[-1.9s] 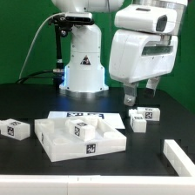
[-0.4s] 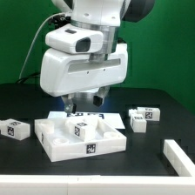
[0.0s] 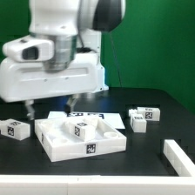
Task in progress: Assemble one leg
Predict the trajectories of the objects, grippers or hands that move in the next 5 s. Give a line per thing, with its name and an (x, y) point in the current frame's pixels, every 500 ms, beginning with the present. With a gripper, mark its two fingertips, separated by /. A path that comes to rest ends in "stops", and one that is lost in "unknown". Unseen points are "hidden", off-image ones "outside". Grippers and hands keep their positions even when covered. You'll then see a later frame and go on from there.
white square tabletop: (79, 138) (79, 138) (79, 138) (77, 138) (92, 145) (125, 157) (135, 160) (136, 160) stops
white table leg: (81, 129) (81, 129) (81, 129) (80, 130) (92, 137) (125, 149) (137, 153) (138, 154) stops
gripper: (36, 118)/(65, 113) (25, 128)/(54, 122) (22, 143)/(52, 138) (27, 144)/(47, 141) (47, 144)/(49, 144) (81, 156)/(84, 156) (89, 159)/(91, 159) (90, 164)/(93, 164) (88, 163)/(94, 164) (107, 124)/(137, 124) (109, 122)/(143, 122)

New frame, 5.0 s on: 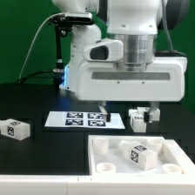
white table leg: (138, 122) (138, 122) (138, 122) (138, 122) (138, 122) (140, 122) (142, 122) (144, 120) (144, 105) (146, 101) (154, 102)
gripper: (109, 122)/(143, 122) (150, 119)/(180, 120) (146, 119)/(174, 121) (140, 116)/(167, 120) (134, 120)/(160, 124) (133, 120)/(160, 124) (135, 119)/(157, 122) (140, 119)/(151, 121) (137, 95)/(150, 96) (141, 100)/(154, 101) (149, 95)/(164, 95)

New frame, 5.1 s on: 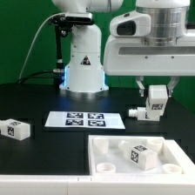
white table leg: (157, 103) (168, 103) (175, 109) (178, 120) (180, 130) (179, 139) (178, 146) (177, 149) (176, 147) stops
gripper: (149, 96)/(164, 96) (159, 93)/(175, 92) (163, 97)/(179, 96) (151, 110)/(169, 109) (170, 121)/(187, 120) (172, 130)/(188, 129) (168, 139)/(183, 138) (168, 141)/(183, 141) (165, 141)/(185, 140) (155, 140)/(192, 139) (157, 138)/(193, 136)

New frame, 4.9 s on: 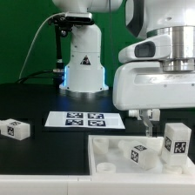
gripper: (158, 136)/outside (165, 141)/outside (172, 140)/(191, 141) (167, 139)/(184, 142) (165, 141)/(176, 145) (162, 140)/(180, 146) (159, 142)/outside (163, 142)/outside (170, 141)/(189, 140) (167, 143)/(185, 145) (170, 142)/(181, 146)

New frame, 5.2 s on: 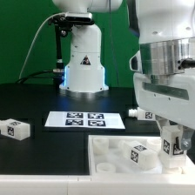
gripper: (172, 141)/(182, 147) (155, 142)/(192, 146) (154, 143)/outside (159, 143)/(193, 142) (167, 142)/(185, 144) (169, 141)/(177, 147) (163, 139)/(187, 149) (158, 142)/outside (152, 145)/(192, 143) (163, 144)/(181, 144) (164, 142)/(179, 147)

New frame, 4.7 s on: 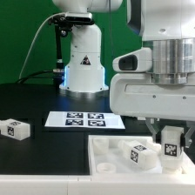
gripper: (164, 143)/(182, 145) (166, 142)/(177, 148) (163, 140)/(180, 150) (155, 140)/(192, 148) (157, 143)/outside (168, 143)/(186, 145) (169, 141)/(185, 146) (178, 142)/(184, 149) (172, 140)/outside (167, 143)/outside (160, 147)/outside

